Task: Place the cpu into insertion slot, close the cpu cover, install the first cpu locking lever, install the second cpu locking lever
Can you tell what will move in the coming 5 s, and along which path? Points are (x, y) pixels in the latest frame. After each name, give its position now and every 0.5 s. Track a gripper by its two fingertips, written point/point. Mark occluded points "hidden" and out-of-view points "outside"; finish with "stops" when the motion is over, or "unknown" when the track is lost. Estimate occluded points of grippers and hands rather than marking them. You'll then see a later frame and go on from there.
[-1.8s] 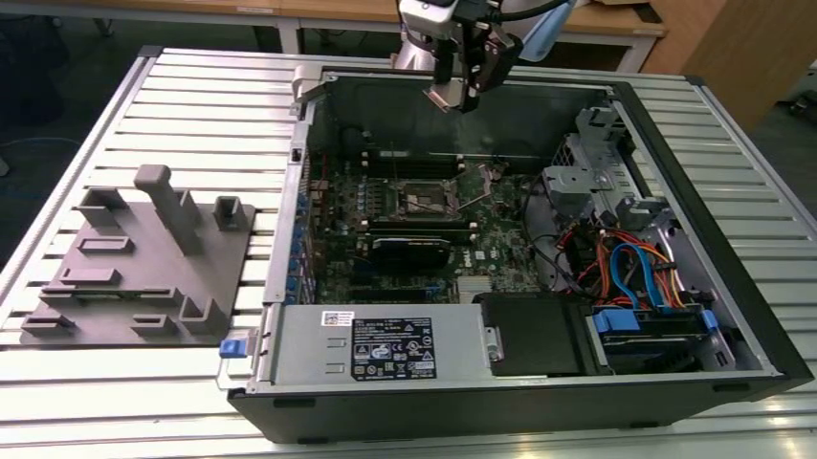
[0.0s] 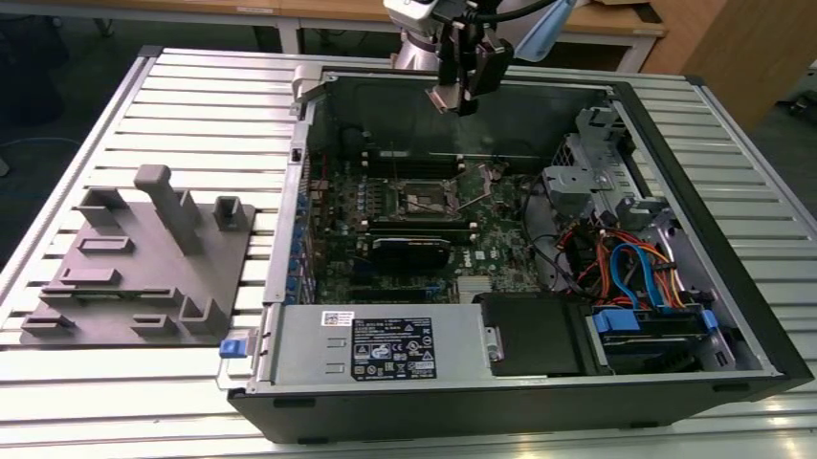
silver cpu chip: (452, 97) (452, 97) (452, 97) (452, 98) (452, 99) (452, 101) (452, 103) (452, 103) (452, 105) (451, 110) (450, 114)
gripper: (461, 126)/(445, 102) (461, 126)/(445, 102) (461, 126)/(445, 102) (460, 127)/(447, 103) (459, 129)/(448, 104) (459, 132)/(448, 107) (459, 132)/(448, 107) (459, 132)/(448, 107) (458, 133)/(448, 108) (457, 139)/(447, 114) (455, 145)/(447, 120)

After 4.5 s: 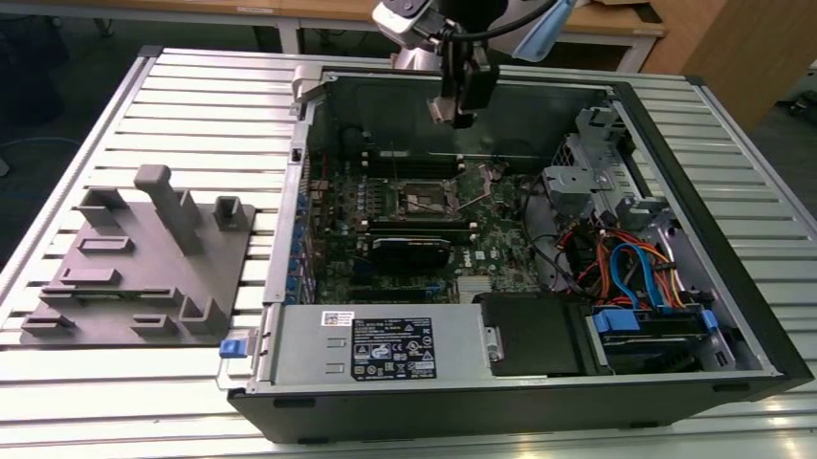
silver cpu chip: (451, 110) (450, 114) (449, 118) (449, 119) (449, 120) stops

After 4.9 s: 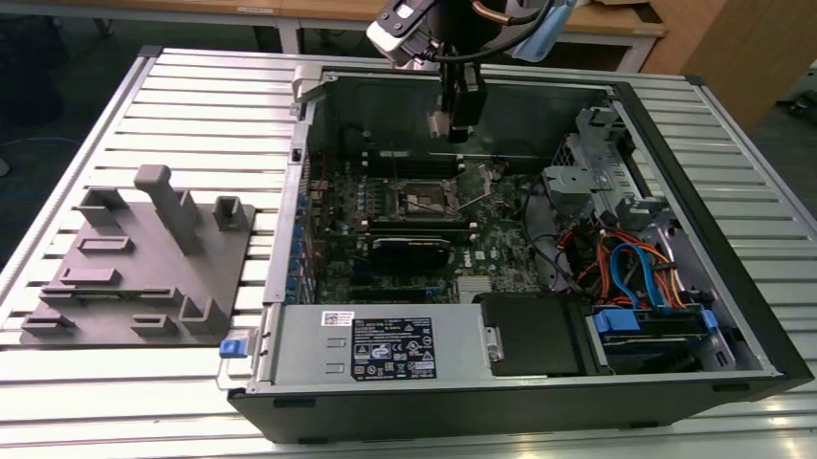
silver cpu chip: (448, 125) (447, 129) (446, 135) (446, 140) (445, 143) (444, 146) (444, 148) (444, 149) (443, 151) (443, 154) (442, 159)
gripper: (453, 153)/(447, 128) (452, 156)/(447, 131) (451, 161)/(446, 137) (450, 166)/(445, 142) (449, 171)/(444, 146) (449, 173)/(443, 149) (448, 174)/(443, 149) (448, 175)/(443, 151) (448, 177)/(443, 152) (447, 179)/(442, 154) (446, 183)/(441, 159)

